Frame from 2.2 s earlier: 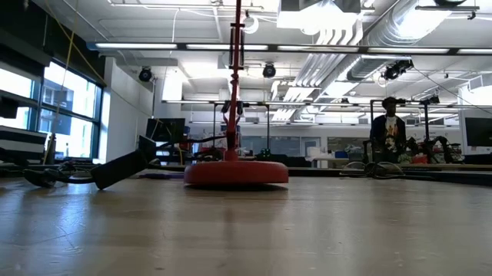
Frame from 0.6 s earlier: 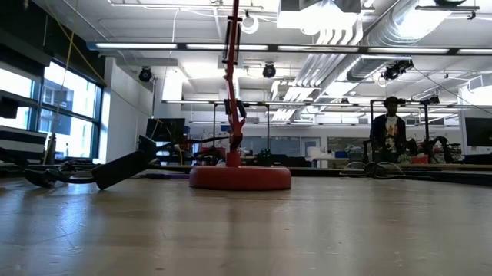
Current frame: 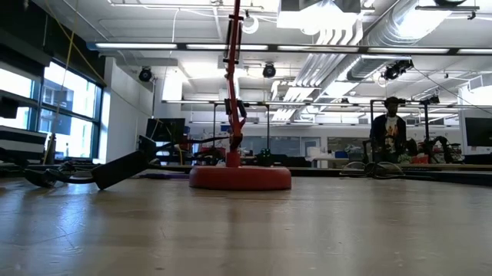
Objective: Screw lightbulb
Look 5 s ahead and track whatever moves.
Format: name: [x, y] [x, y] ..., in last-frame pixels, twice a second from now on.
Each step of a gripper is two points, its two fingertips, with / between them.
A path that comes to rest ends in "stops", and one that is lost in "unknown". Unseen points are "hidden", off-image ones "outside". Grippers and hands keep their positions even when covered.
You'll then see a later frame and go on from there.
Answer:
black robot gripper: outside outside [285, 57]/[287, 53] [332, 69]/[335, 67] [349, 110]/[352, 107] [320, 125]/[322, 123] [290, 140]/[293, 138] outside outside outside outside

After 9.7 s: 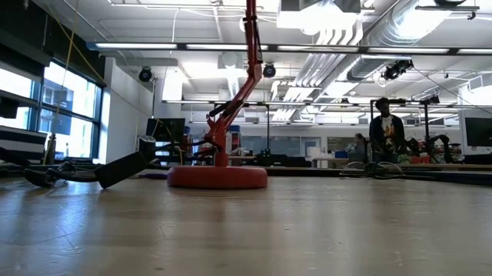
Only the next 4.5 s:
red desk lamp: [229, 120] [229, 120] [229, 120] [230, 119] [232, 118] [234, 117] [236, 118] [238, 122] [241, 122] [244, 122]

